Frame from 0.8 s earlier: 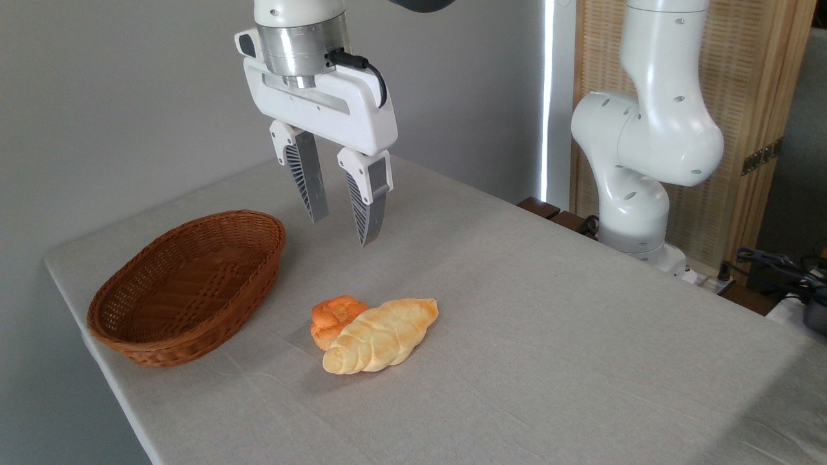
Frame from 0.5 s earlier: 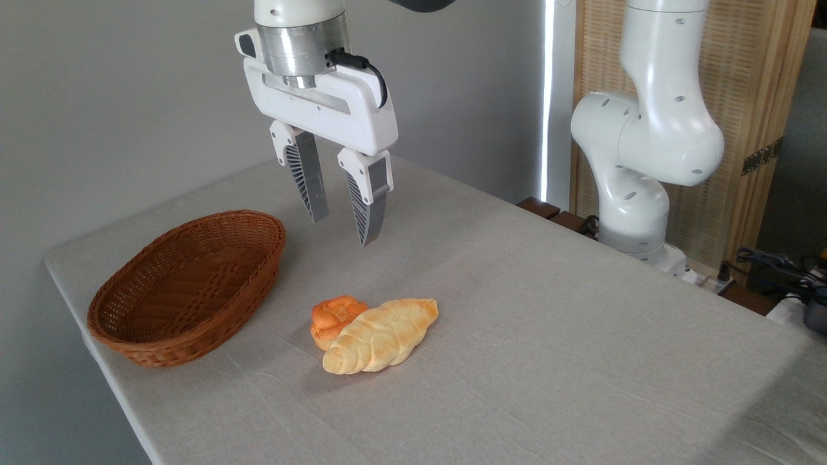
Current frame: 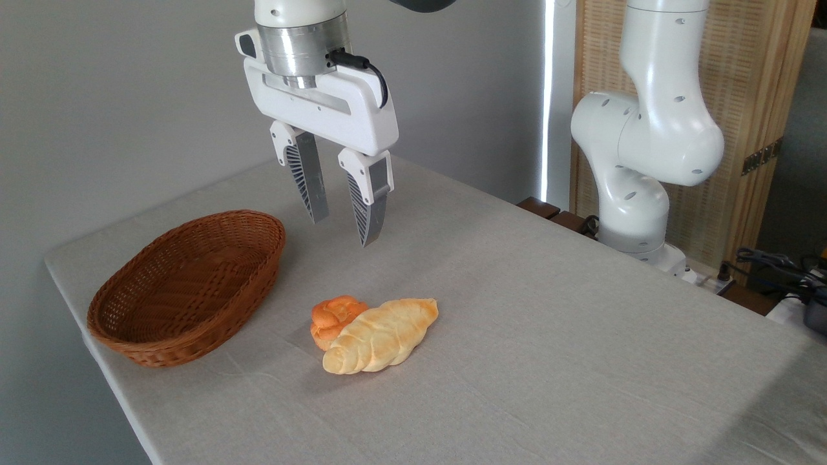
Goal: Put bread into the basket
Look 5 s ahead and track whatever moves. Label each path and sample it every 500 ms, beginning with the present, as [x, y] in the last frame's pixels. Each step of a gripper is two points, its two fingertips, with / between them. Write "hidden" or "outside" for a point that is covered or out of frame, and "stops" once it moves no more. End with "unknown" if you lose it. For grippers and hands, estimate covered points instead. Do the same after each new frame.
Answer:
golden croissant bread: [380, 336] [380, 336] [380, 336] [380, 336] [383, 339] [385, 341] [380, 338] [369, 331] [358, 323] [319, 305] [261, 281]
orange muffin: [340, 323] [340, 323] [340, 323] [340, 323] [342, 322] [343, 322] [344, 329] [344, 342] [344, 354] stops
white gripper with grey fingers: [318, 221]/[364, 245] [320, 239]/[368, 264] [338, 285]/[382, 315] [353, 323]/[393, 358] [356, 328]/[395, 362] [359, 333]/[396, 367] [355, 329]/[389, 363] [345, 321]/[376, 351] [335, 312]/[363, 340] [295, 296]/[326, 320] [236, 274]/[272, 294]

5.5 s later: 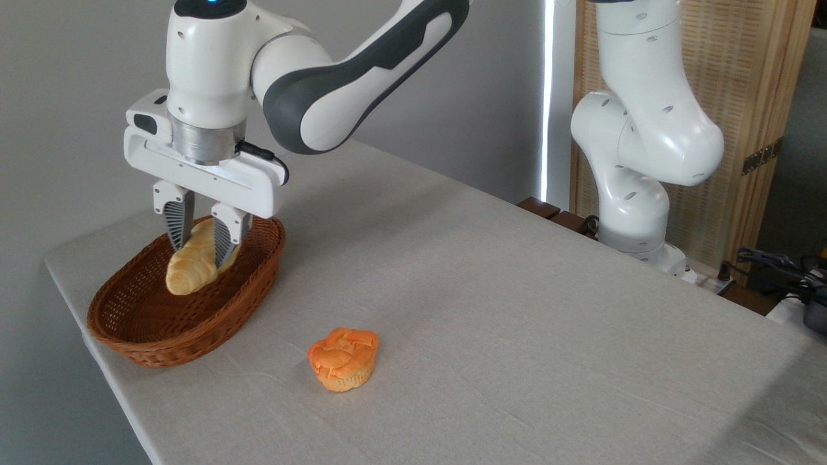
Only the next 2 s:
golden croissant bread: [203, 256] [192, 286] stops
white gripper with grey fingers: [177, 252]/[218, 267] [155, 263]/[209, 282] [172, 253]/[226, 274] [213, 239]/[265, 263] [295, 235]/[341, 262]

